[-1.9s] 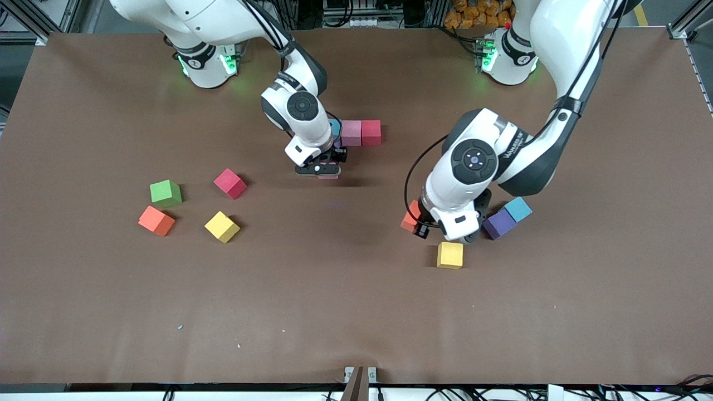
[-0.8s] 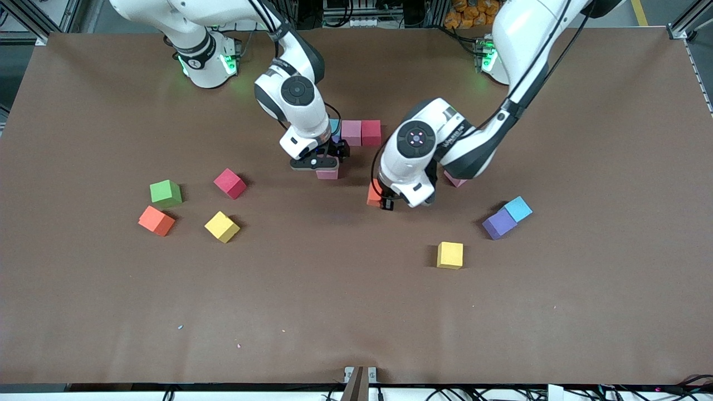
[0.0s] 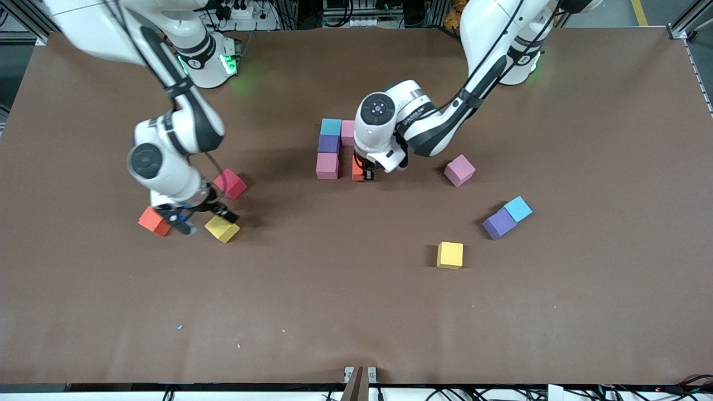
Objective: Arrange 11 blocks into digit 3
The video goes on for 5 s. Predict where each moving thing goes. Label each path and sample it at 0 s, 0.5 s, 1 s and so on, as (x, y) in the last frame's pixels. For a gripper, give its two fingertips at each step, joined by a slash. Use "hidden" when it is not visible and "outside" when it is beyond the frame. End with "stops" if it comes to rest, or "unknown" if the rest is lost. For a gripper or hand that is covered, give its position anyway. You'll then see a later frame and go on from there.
orange block: (362, 168) (359, 167) (355, 165) (349, 166) stops
yellow block: (222, 227) (222, 227) (222, 227) (221, 225) (243, 220) (270, 213) (292, 209) (292, 211) (293, 212) (296, 212) (310, 203)
robot's left gripper: (366, 176)/(365, 160) (362, 174)/(362, 159) (357, 174)/(357, 159) (352, 175)/(352, 160) (350, 173)/(350, 158) (350, 174)/(350, 159) (351, 176)/(350, 161) (350, 176)/(350, 161) (352, 185)/(352, 159) (346, 182)/(347, 155) (372, 206)/(374, 178)
robot's right gripper: (211, 204)/(233, 220) (211, 213)/(231, 231) (214, 217)/(233, 234) (211, 221)/(226, 236) (225, 228)/(236, 237) (263, 218)/(279, 222) (282, 211)/(298, 211) (280, 214)/(296, 214) (277, 218)/(294, 219) (288, 215)/(305, 215) (316, 197)/(332, 196)

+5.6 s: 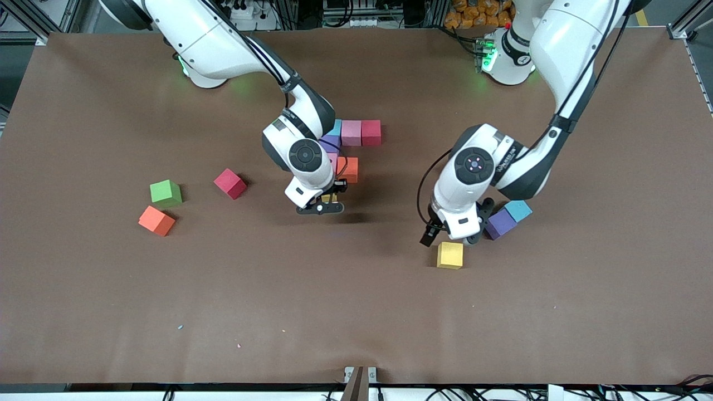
pink block: hidden (459, 170) (459, 171) (458, 171) (458, 171) (454, 174) (433, 175) (403, 176) (383, 175) (374, 173) (371, 170)
robot's left gripper: (426, 240)/(439, 213) (450, 220)/(469, 197) (456, 190)/(477, 170) (460, 185)/(480, 167) (454, 182)/(475, 165) (453, 180)/(465, 169) (442, 189)/(450, 176) (400, 183)/(402, 168) (385, 183)/(385, 167) (378, 181)/(377, 166) (374, 177)/(374, 162)
robot's right gripper: (318, 193)/(334, 192) (318, 193)/(334, 192) (318, 193)/(334, 191) (318, 192)/(334, 192) (317, 192)/(333, 191) (316, 192)/(333, 191) (307, 188)/(336, 188) (251, 194)/(281, 201) (209, 187)/(237, 199) (206, 178)/(230, 192) (212, 177)/(235, 191)

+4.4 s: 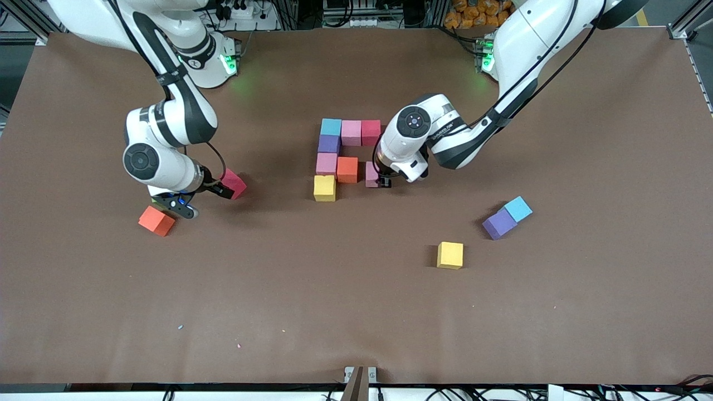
red block: (231, 184) (231, 184) (231, 187) (231, 190) (238, 196) (267, 213) (297, 230) (316, 226) (323, 219) (326, 214) (325, 211)
robot's left gripper: (379, 182)/(378, 167) (374, 177)/(374, 162) (374, 178)/(374, 163) (371, 179)/(371, 164) (370, 181)/(370, 166) (369, 180)/(370, 165) (368, 182)/(368, 161) (371, 184)/(372, 157) (392, 198)/(395, 170) (439, 243)/(441, 211) (462, 265)/(461, 234)
robot's right gripper: (204, 178)/(229, 192) (211, 178)/(234, 192) (216, 177)/(238, 191) (223, 181)/(237, 191) (226, 191)/(242, 196) (256, 211)/(275, 211) (284, 232)/(303, 232) (306, 227)/(325, 226) (313, 218)/(331, 217) (317, 214)/(336, 214) (314, 209)/(333, 208)

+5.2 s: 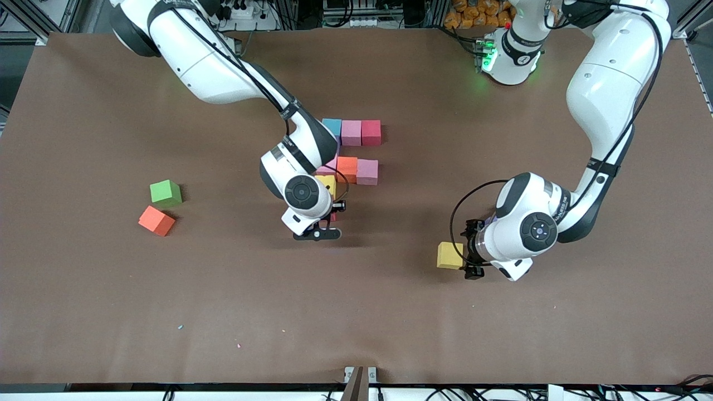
yellow block: (450, 255) (450, 255) (450, 255) (446, 251) (418, 242) (389, 231) (360, 219) (349, 214) (348, 212) stops
robot's left gripper: (464, 268)/(464, 237) (461, 270)/(462, 239) (456, 269)/(459, 238) (448, 263)/(453, 239) (420, 252)/(424, 234) (375, 232)/(379, 214) (353, 225)/(355, 208) (350, 224)/(351, 206) (352, 218)/(352, 200) stops
robot's right gripper: (315, 210)/(334, 209) (314, 209)/(332, 208) (313, 208)/(333, 207) (305, 208)/(335, 206) (247, 229)/(279, 229) (138, 240)/(171, 239) (141, 209)/(174, 206) (135, 186)/(171, 182) (72, 177)/(114, 176) (53, 165)/(100, 163) (44, 152)/(92, 150)

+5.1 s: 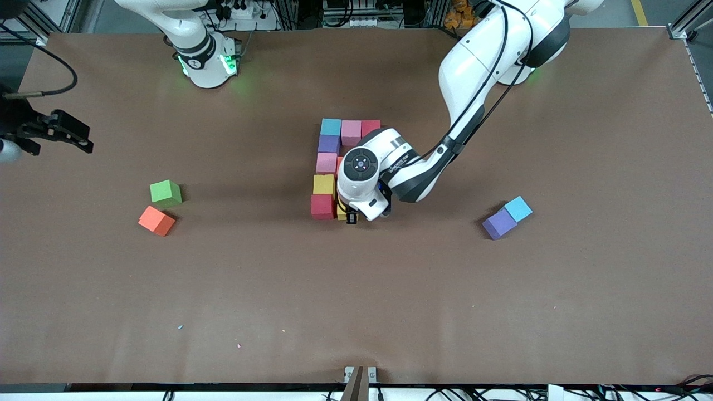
robot's left gripper: (350, 217)/(350, 199) (346, 220)/(346, 202) (346, 218)/(346, 201) (346, 221)/(346, 198) (347, 223)/(348, 194) (372, 222)/(378, 191) (425, 229)/(430, 196) (502, 232)/(498, 199) (514, 248)/(504, 217) (506, 243)/(496, 214) (504, 238)/(495, 210)
robot's right gripper: (41, 151)/(90, 149) (41, 147)/(89, 143) (30, 148)/(78, 140) (32, 156)/(78, 151) (51, 163)/(93, 159) (50, 162)/(93, 157) (51, 159)/(93, 155) (47, 158)/(90, 154) (45, 159)/(89, 154) (36, 160)/(80, 157) (32, 160)/(76, 157)

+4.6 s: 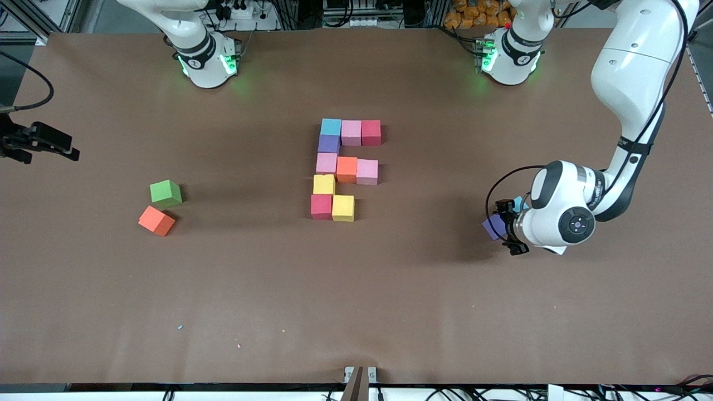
purple block: (499, 224) (499, 224) (498, 223) (476, 224) (447, 224) (408, 220) (383, 211) (372, 211) (368, 209) stops
robot's left gripper: (506, 242)/(496, 214) (504, 237)/(495, 209) (504, 232)/(497, 211) (496, 234)/(492, 216) (443, 231)/(443, 214) (409, 229)/(412, 213) (384, 219)/(388, 203) (374, 222)/(376, 206) (369, 221)/(370, 204) stops

